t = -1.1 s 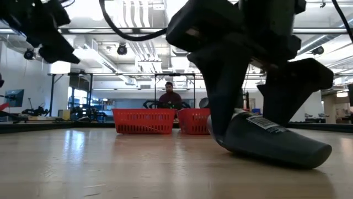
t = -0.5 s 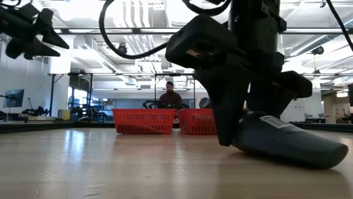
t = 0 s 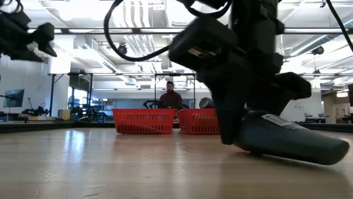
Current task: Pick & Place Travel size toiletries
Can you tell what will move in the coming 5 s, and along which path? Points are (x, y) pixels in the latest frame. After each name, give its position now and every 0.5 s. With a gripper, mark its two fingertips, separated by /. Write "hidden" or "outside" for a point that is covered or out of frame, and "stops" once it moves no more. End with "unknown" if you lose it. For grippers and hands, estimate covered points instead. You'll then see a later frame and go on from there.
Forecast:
dark grey toiletry bottle: (289, 138) (229, 79) (225, 81) (221, 83) (217, 86) (216, 85) (213, 88) (203, 83) (204, 91) (207, 96) (209, 100)
robot's left gripper: (43, 61)/(57, 57) (35, 101)/(51, 98) (25, 106)/(43, 103) (22, 105)/(40, 103) outside/(16, 84) outside/(14, 78) (2, 68)/(23, 73) stops
robot's right gripper: (231, 146)/(255, 150) (206, 85)/(224, 91) (196, 79)/(205, 82) (200, 83)/(205, 85) (202, 85)/(206, 86) (203, 82)/(201, 85) (203, 86)/(200, 89) (187, 77)/(187, 80) (197, 90)/(191, 92) (196, 96)/(191, 95) (204, 105)/(198, 104)

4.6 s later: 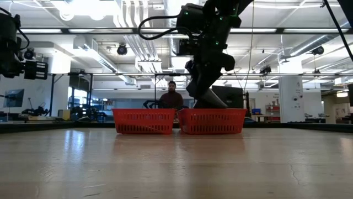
dark grey toiletry bottle: (207, 97) (210, 100) (212, 104) (213, 107) stops
robot's right gripper: (196, 96)/(191, 95) (204, 106)/(198, 103) (181, 63)/(181, 66) outside/(181, 21) outside outside outside/(272, 1) (284, 13)/(292, 15) (303, 43)/(317, 45) (297, 76)/(313, 77) (295, 78)/(314, 79)

